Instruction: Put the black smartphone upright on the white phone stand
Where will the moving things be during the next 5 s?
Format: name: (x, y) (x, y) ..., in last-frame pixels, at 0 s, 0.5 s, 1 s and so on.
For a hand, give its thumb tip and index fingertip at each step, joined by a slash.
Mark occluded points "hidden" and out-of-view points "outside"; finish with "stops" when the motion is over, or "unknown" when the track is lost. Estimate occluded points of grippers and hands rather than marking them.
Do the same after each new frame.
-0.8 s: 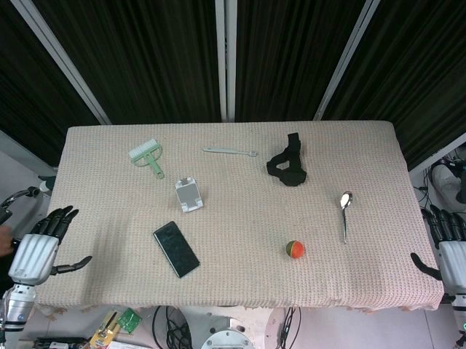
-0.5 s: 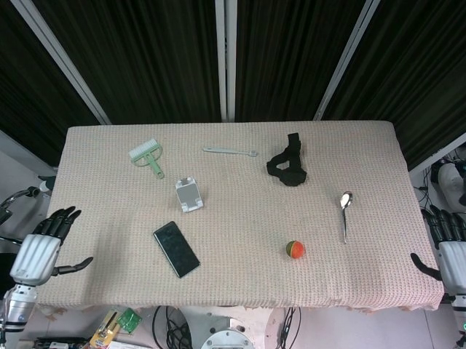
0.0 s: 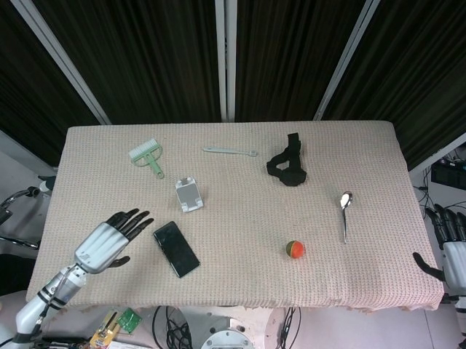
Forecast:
black smartphone: (176, 249) (176, 249) (176, 249) (176, 249) (174, 251) (174, 247) (168, 223) (165, 195) (177, 183) (186, 186) (185, 183)
left robot hand: (129, 258)/(153, 220) (158, 256)/(190, 233) (163, 253)/(192, 234) (164, 253)/(190, 237) (162, 253)/(186, 239) (161, 250)/(185, 234) (155, 228)/(182, 214) (150, 199)/(178, 184) (160, 182)/(189, 161) (170, 184)/(199, 165) (170, 182)/(197, 162)
right robot hand: (414, 254)/(426, 209) (428, 256)/(443, 211) (424, 256)/(437, 211) (424, 255)/(438, 210) (426, 255)/(441, 210) (426, 254)/(441, 210) (426, 254)/(440, 210) (427, 254)/(442, 209) (430, 254)/(446, 209) (435, 255)/(452, 210) (435, 254)/(454, 210)

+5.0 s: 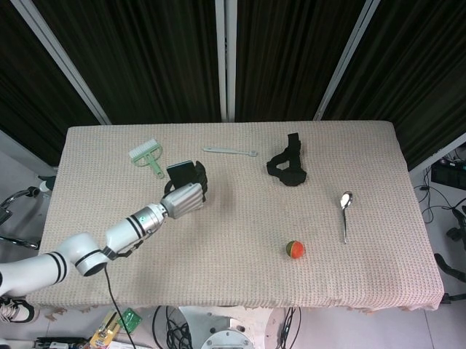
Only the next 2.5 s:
left robot hand: (170, 182)/(197, 162) (173, 184)/(200, 165) (172, 185)/(199, 168) (172, 191)/(203, 171) (160, 200)/(187, 179) (151, 207)/(174, 185)

